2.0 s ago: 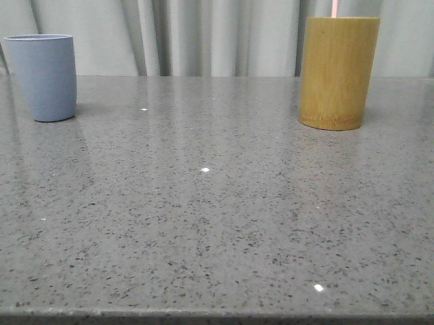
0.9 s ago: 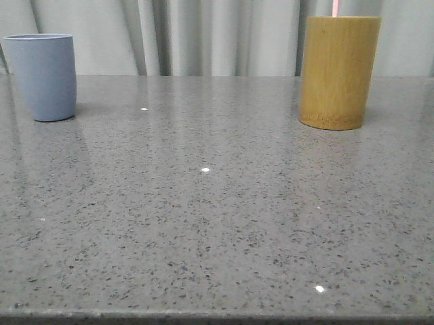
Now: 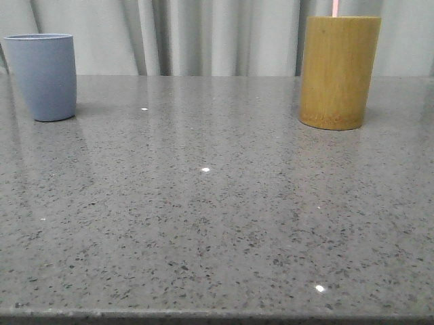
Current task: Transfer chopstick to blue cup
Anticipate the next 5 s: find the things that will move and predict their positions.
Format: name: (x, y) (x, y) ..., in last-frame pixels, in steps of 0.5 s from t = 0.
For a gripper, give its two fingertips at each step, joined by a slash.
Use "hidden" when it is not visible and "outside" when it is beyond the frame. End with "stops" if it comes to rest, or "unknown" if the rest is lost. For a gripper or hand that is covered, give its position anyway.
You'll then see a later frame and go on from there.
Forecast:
blue cup: (45, 77) (45, 77) (45, 77) (45, 77) (45, 77) (44, 78) (76, 35) (174, 54) (185, 85) (184, 86) (188, 88)
black gripper: outside outside outside outside (1, 41)/(36, 34) (3, 62)/(23, 57) (37, 16)/(44, 13) (138, 32)/(148, 29) (151, 62)/(161, 59) (149, 63)/(160, 60) (140, 54)/(187, 48)

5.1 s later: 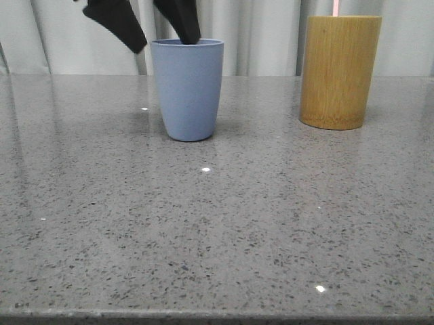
pink chopstick: (332, 49) (332, 49) (332, 49) (332, 49) (332, 49) (332, 49) (332, 49) (334, 47) (340, 33) (347, 9) hidden

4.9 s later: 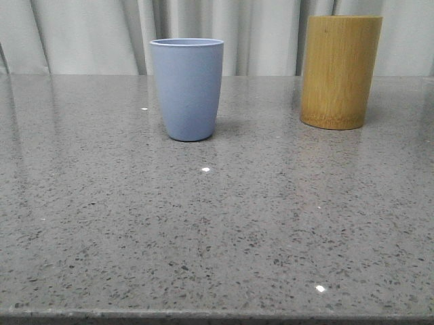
pink chopstick: hidden (178, 8) (183, 33) (182, 49) stops

